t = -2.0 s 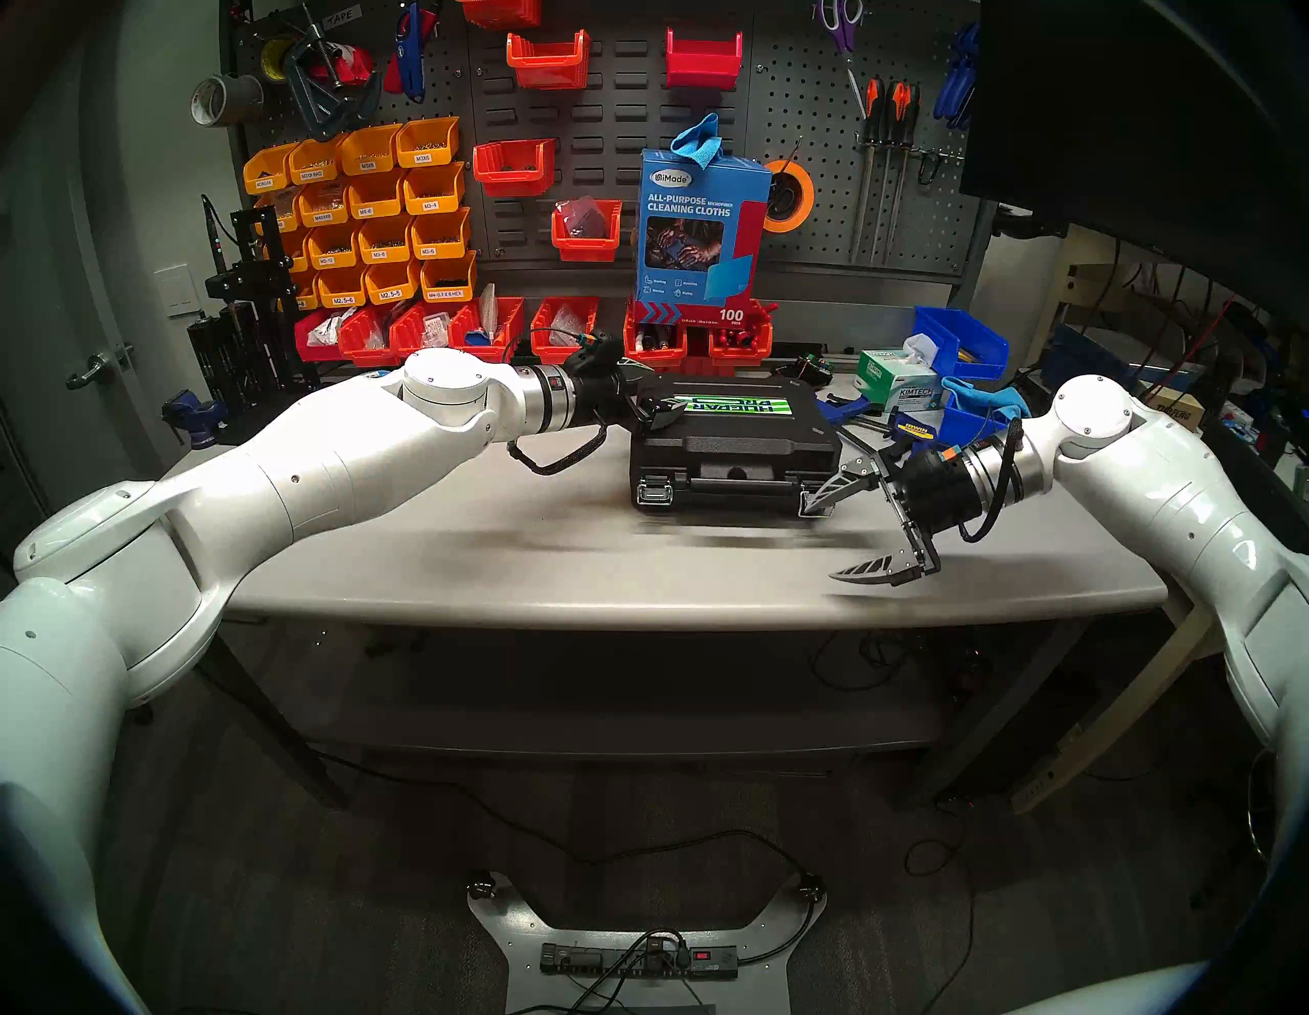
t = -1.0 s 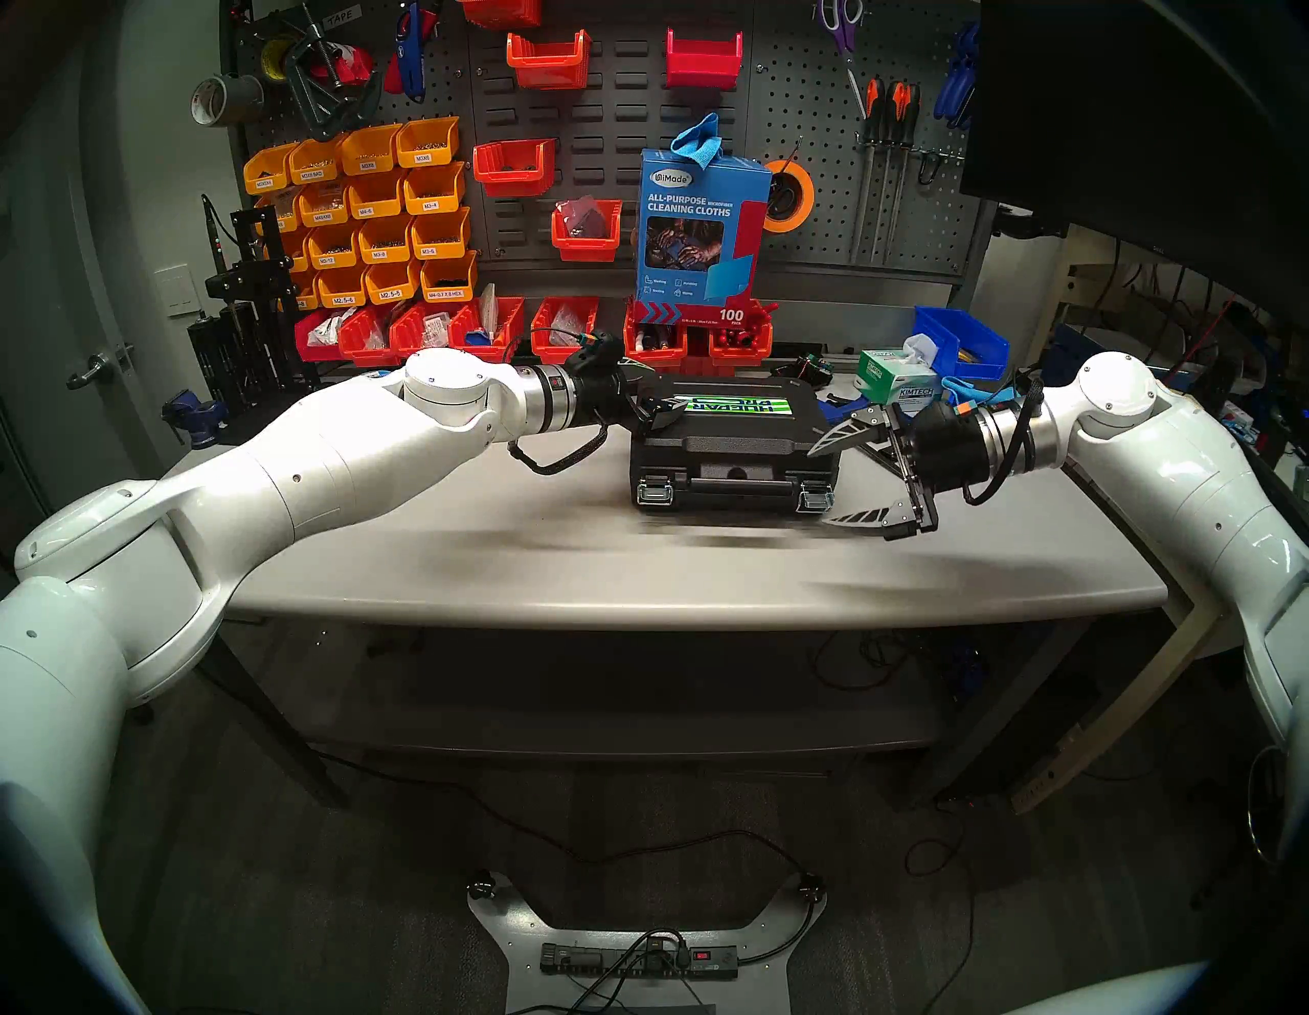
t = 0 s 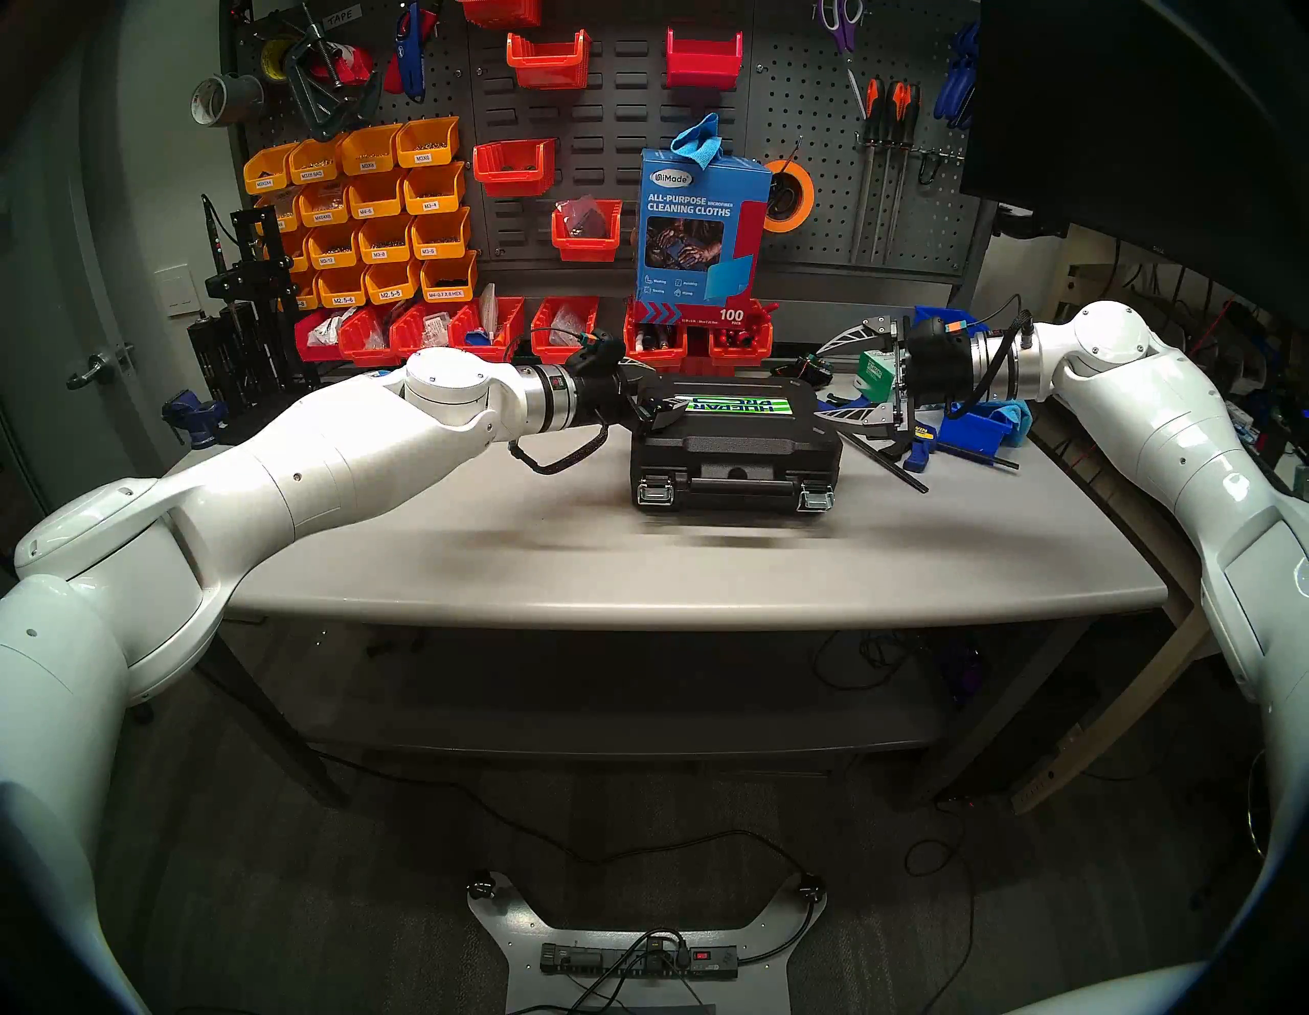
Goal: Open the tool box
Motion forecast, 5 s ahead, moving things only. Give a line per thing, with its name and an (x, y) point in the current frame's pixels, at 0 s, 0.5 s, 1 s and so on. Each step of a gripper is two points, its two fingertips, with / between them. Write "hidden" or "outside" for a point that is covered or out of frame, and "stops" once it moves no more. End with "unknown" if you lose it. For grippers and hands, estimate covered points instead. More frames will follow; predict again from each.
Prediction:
black plastic tool box: (734, 448) (749, 456) (751, 460) (753, 462) (753, 462) (753, 462) (753, 462) (750, 457) (767, 456) (779, 455) (778, 454)
robot's left gripper: (633, 369)/(666, 401) (666, 381)/(697, 417) (678, 383)/(708, 424) (691, 350)/(723, 393) (722, 391)/(747, 443) (735, 432)/(754, 490) (758, 484)/(770, 546) (750, 484)/(762, 543) (753, 500)/(754, 502) (758, 503)/(758, 505) (753, 514)/(753, 517)

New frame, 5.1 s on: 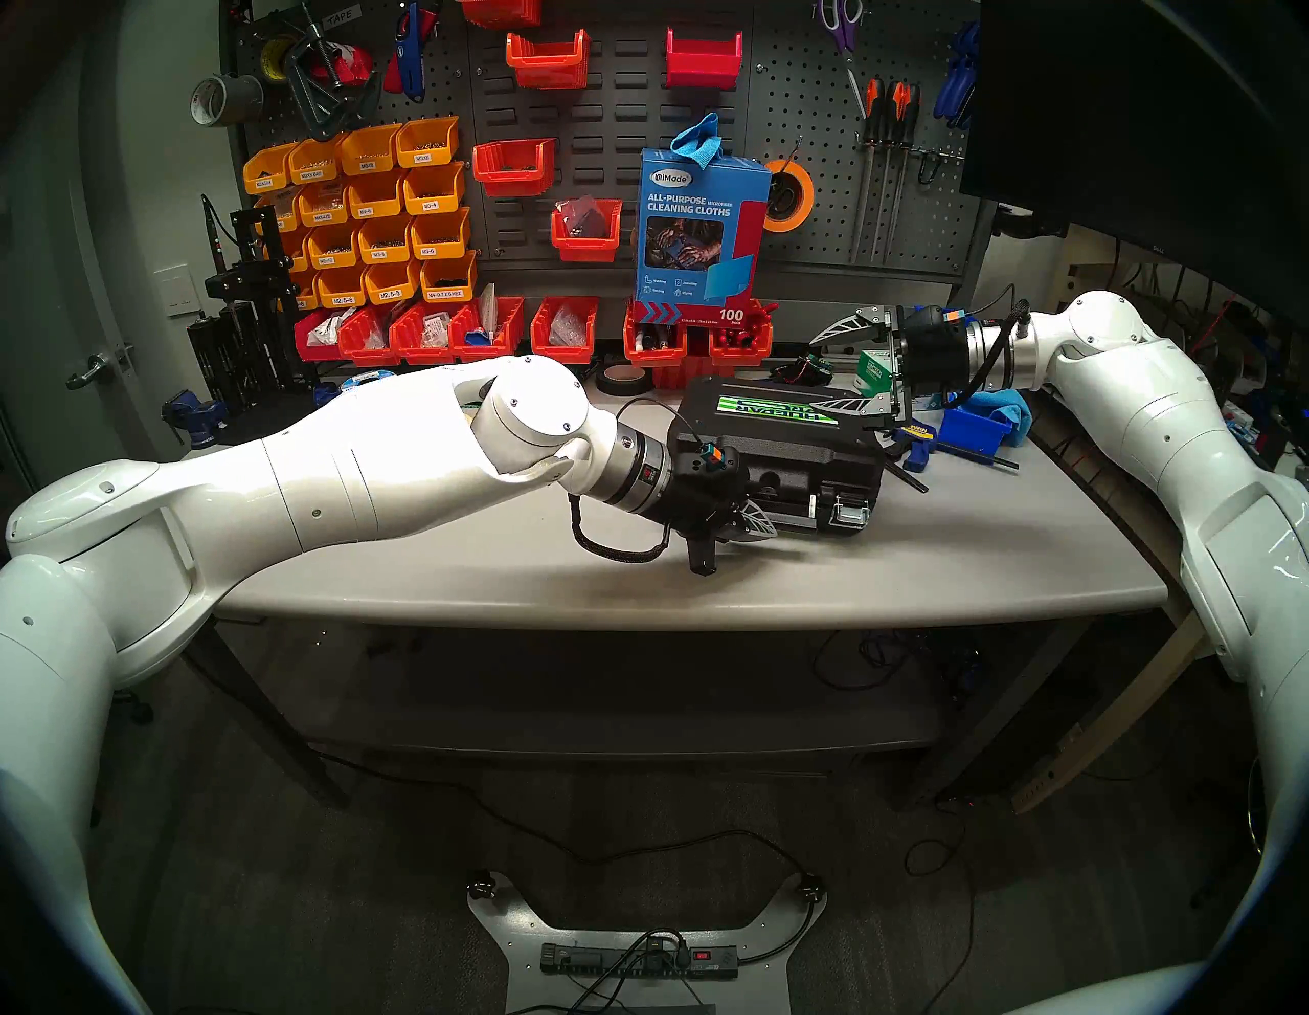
robot's left gripper: (750, 519)/(750, 521) (745, 501)/(742, 539) (744, 484)/(743, 524) (738, 473)/(736, 509) (742, 472)/(740, 508) (733, 451)/(732, 487) (736, 471)/(733, 508) (732, 486)/(728, 521) (730, 488)/(730, 494) (734, 447)/(734, 454) (729, 441)/(729, 448)

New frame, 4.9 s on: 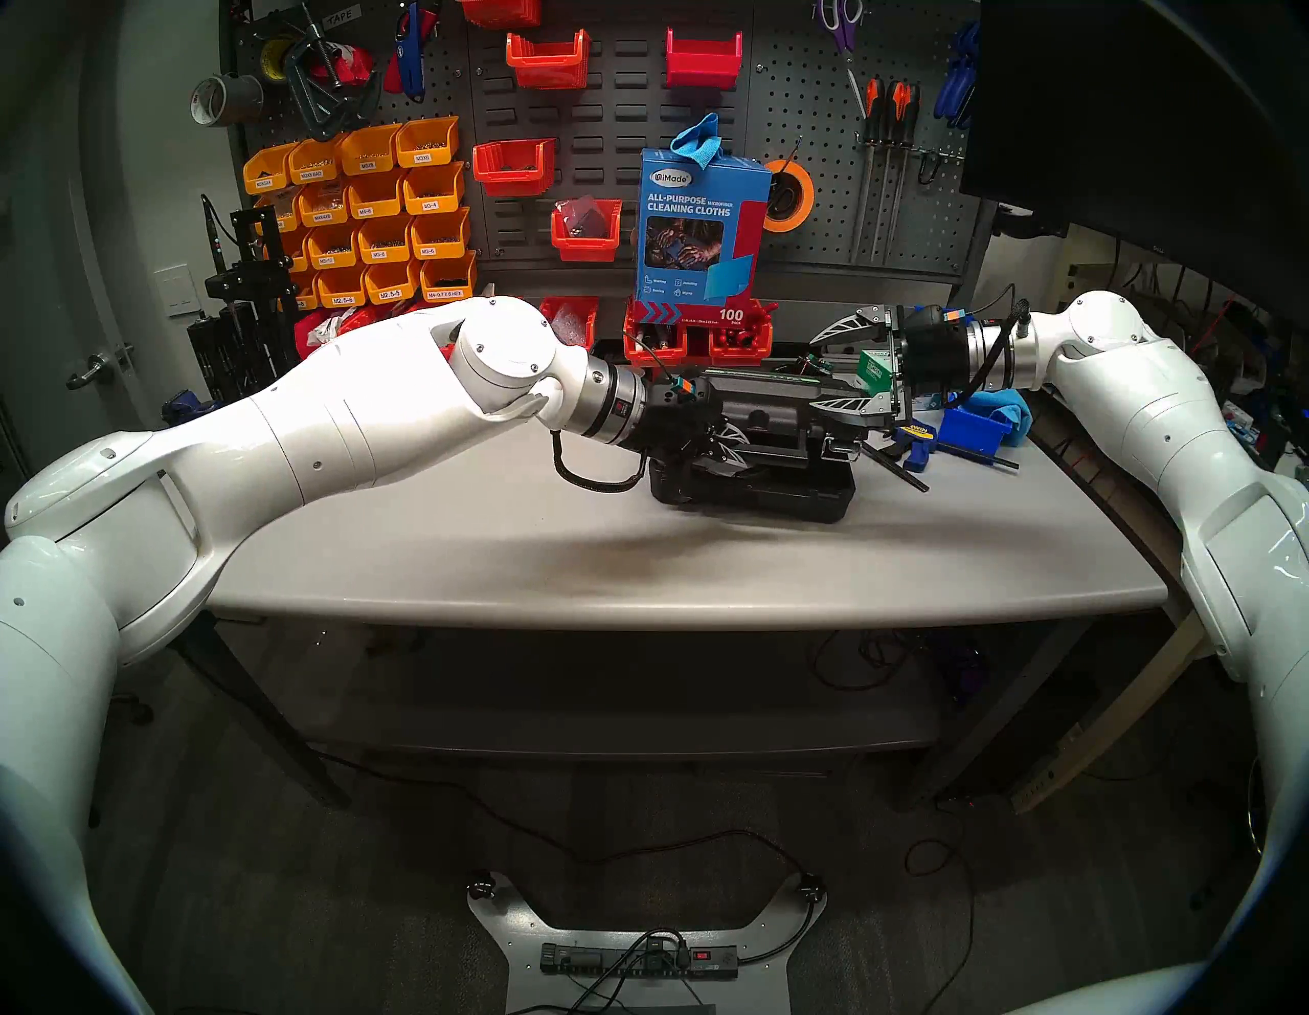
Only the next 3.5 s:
black plastic tool box: (757, 444) (753, 442) (740, 419) (712, 385) (709, 391) (706, 430) (707, 498) (712, 522)
robot's left gripper: (731, 441)/(730, 447) (725, 445)/(725, 451) (720, 385)/(720, 391) (676, 273)/(679, 279) (621, 225)/(625, 229) (600, 247)/(604, 250) (594, 286)/(596, 286) (585, 292)/(586, 293)
robot's right gripper: (849, 341)/(850, 399) (903, 292)/(896, 349) (936, 276)/(926, 331) (929, 275)/(918, 331) (925, 274)/(913, 330) (923, 281)/(911, 334) stops

